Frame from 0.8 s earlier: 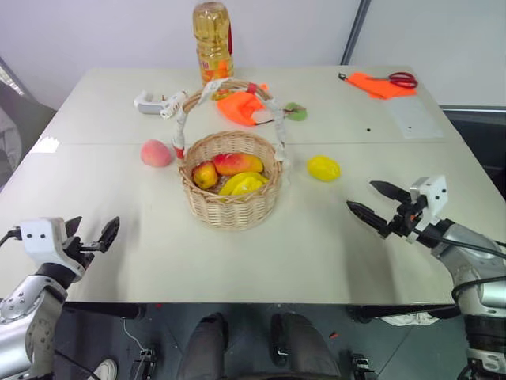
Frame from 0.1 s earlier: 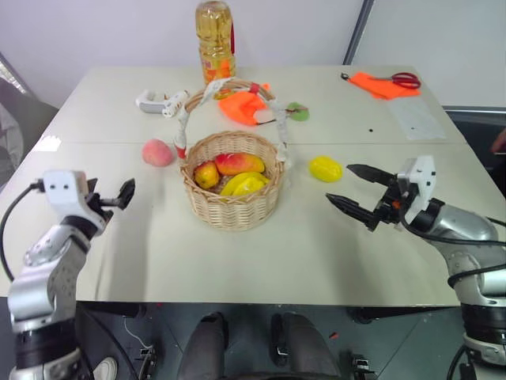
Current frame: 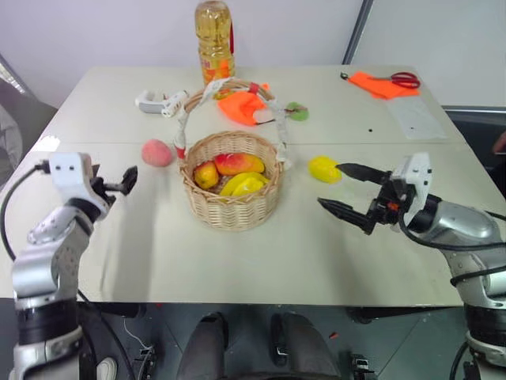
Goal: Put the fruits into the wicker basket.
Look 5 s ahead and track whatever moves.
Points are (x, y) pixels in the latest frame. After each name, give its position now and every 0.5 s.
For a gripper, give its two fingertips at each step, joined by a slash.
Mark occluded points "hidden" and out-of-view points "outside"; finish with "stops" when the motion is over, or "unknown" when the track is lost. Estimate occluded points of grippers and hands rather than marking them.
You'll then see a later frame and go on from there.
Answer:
pink peach: (157, 153) (157, 153) (151, 152) (165, 159) (223, 171) (253, 173) (256, 173) (250, 172) (251, 172) (245, 171) (247, 166)
yellow lemon: (324, 168) (324, 168) (322, 168) (328, 169) (328, 169) (326, 169) (333, 169) (285, 168) (210, 180) (195, 184) (198, 168)
wicker basket: (231, 166) (231, 166) (229, 166) (237, 165) (235, 166) (232, 166) (232, 166) (227, 165) (229, 165) (223, 165) (227, 157)
left gripper: (100, 164)/(136, 165) (124, 153)/(158, 153) (131, 151)/(161, 152) (148, 154)/(176, 167) (209, 149)/(236, 174) (216, 169)/(238, 200) (203, 174)/(225, 205) (180, 171)/(204, 200) (178, 173)/(201, 203) (185, 169)/(210, 199) (188, 169)/(213, 199)
right gripper: (317, 199)/(335, 165) (278, 203)/(294, 161) (261, 205)/(276, 159) (269, 197)/(285, 153) (284, 181)/(303, 146) (305, 172)/(328, 147) (321, 175)/(339, 154) (277, 182)/(291, 153) (210, 174)/(227, 131) (268, 152)/(294, 123) (270, 130)/(284, 126)

